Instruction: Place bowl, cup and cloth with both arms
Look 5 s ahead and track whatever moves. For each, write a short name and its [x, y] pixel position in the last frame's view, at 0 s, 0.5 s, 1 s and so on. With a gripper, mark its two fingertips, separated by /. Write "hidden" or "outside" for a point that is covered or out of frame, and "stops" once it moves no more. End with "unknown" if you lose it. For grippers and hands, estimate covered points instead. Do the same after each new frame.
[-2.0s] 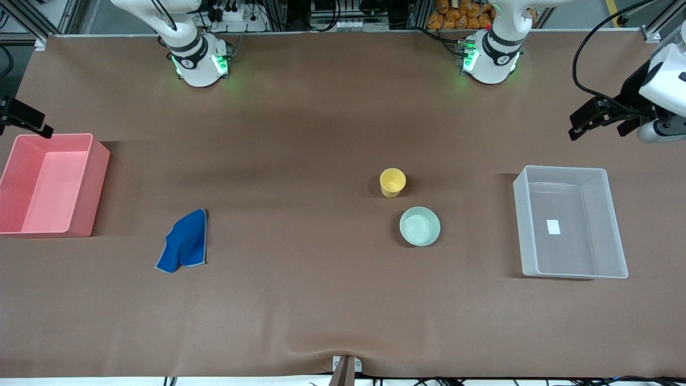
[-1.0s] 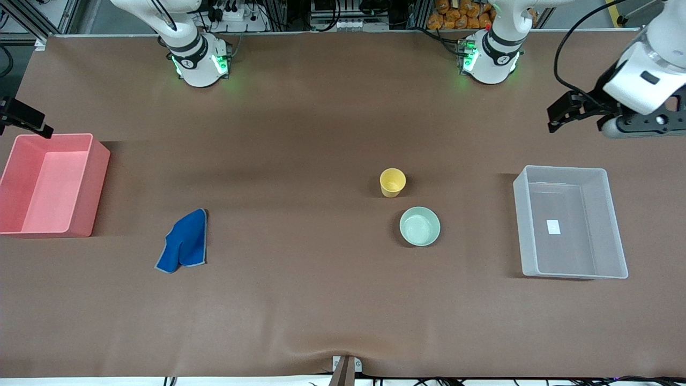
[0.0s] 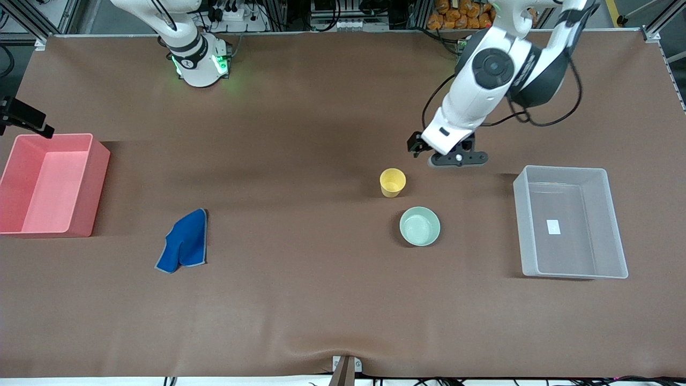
yellow cup: [392, 182] [392, 182] [392, 182] [394, 184] [419, 192] [492, 193] [549, 192] [558, 197] [546, 197] stops
blue cloth: [184, 241] [184, 241] [184, 241] [184, 241] [184, 241] [184, 241] [184, 241] [184, 241] [184, 242] [183, 249] [164, 229]
robot's left gripper: [415, 155]/[447, 154] [399, 170]/[426, 167] [393, 178]/[414, 175] [399, 179]/[405, 178] [424, 190]/[425, 190] [506, 186]/[506, 186] [566, 191]/[566, 191] [575, 198]/[575, 198] [560, 198]/[561, 198] [553, 199]/[559, 199] [566, 204]/[598, 208]
robot's right gripper: [8, 134]/[53, 136] [33, 147]/[76, 147] [76, 191]/[110, 193] [94, 225]/[124, 231] [115, 241]/[141, 252] [142, 250]/[163, 266] [156, 249]/[177, 266] [166, 249]/[184, 263] [176, 255]/[177, 256] [169, 261]/[170, 262] [145, 249]/[146, 249]

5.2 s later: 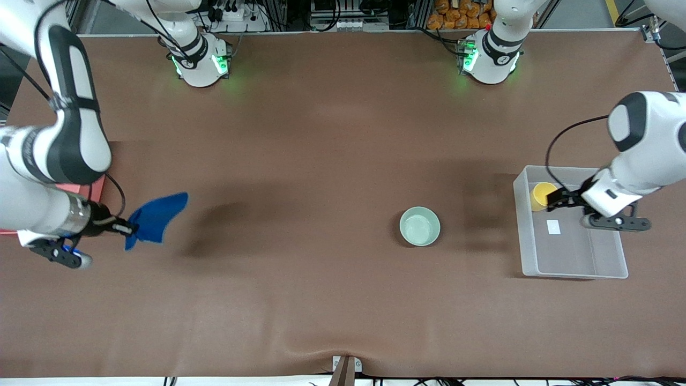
pale green bowl: [419, 226] [419, 226] [419, 226] [430, 229] [450, 233] [484, 237] [551, 239] [572, 240] [569, 239] stops
blue cloth: [154, 219] [114, 184] [59, 165] [26, 157] [12, 155] [9, 159] [26, 177] [38, 185] [48, 187] [57, 190] [57, 190]
robot's left gripper: [552, 209]/[585, 212] [461, 209]/[491, 207] [434, 216]/[459, 211] [426, 217]/[439, 213] [441, 222]/[442, 222] [507, 237]/[508, 237] [580, 243]/[581, 243] [593, 238]/[594, 238] [581, 236]/[589, 235] [594, 227]/[628, 225] [613, 185]/[658, 181]
robot's right gripper: [137, 232]/[138, 232] [99, 189]/[100, 190] [36, 176]/[37, 176] outside outside outside [9, 189]/[10, 189] [25, 199]/[26, 199] [37, 201]/[38, 201] [21, 207]/[42, 206] outside/[35, 212]

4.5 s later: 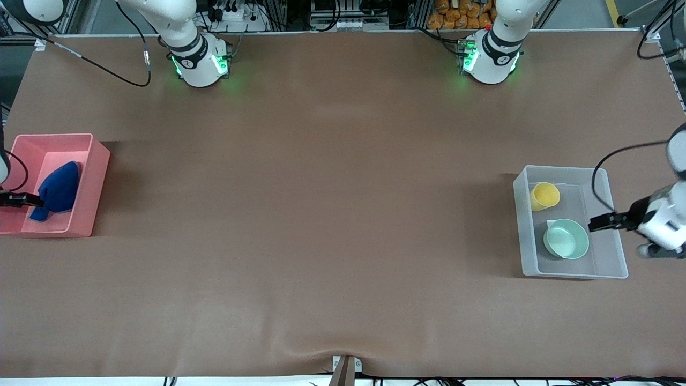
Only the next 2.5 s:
robot's left gripper: [592, 229]/[624, 228] [612, 187]/[657, 183] [619, 179]/[666, 176] [594, 171]/[641, 170] [592, 155]/[640, 154] [590, 144]/[637, 143]
robot's right gripper: [24, 206]/[43, 205] outside/[32, 211] [56, 200]/[94, 200] [45, 158]/[85, 159] [35, 134]/[77, 135] [29, 128]/[71, 129]

